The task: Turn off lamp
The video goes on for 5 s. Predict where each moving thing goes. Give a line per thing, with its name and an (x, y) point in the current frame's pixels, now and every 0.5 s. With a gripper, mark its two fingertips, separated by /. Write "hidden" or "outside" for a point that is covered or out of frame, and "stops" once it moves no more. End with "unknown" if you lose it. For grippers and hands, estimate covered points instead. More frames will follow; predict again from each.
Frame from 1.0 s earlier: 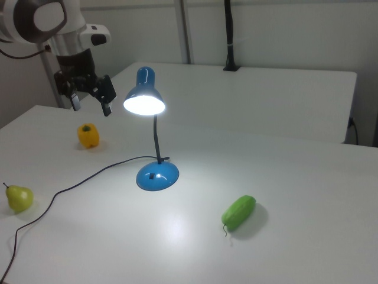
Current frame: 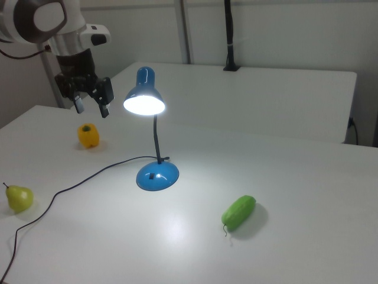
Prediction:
robot gripper: (80, 112)/(105, 117) (87, 121)/(99, 123) (94, 134)/(97, 135) (102, 155)/(105, 156) (110, 176)/(113, 176) (123, 186)/(125, 187) (141, 181)/(143, 182) (145, 179)/(147, 181) (149, 178)/(151, 179) (152, 177)/(155, 178) (152, 177)/(154, 178)

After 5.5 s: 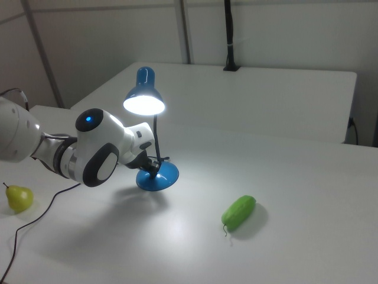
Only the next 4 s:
robot gripper: (151, 177)/(154, 178) (150, 178)/(152, 179) (149, 179)/(151, 180) (146, 181)/(149, 182) (137, 194)/(139, 195) (113, 191)/(126, 194) (80, 172)/(110, 178) (78, 145)/(109, 152) (77, 119)/(107, 126)

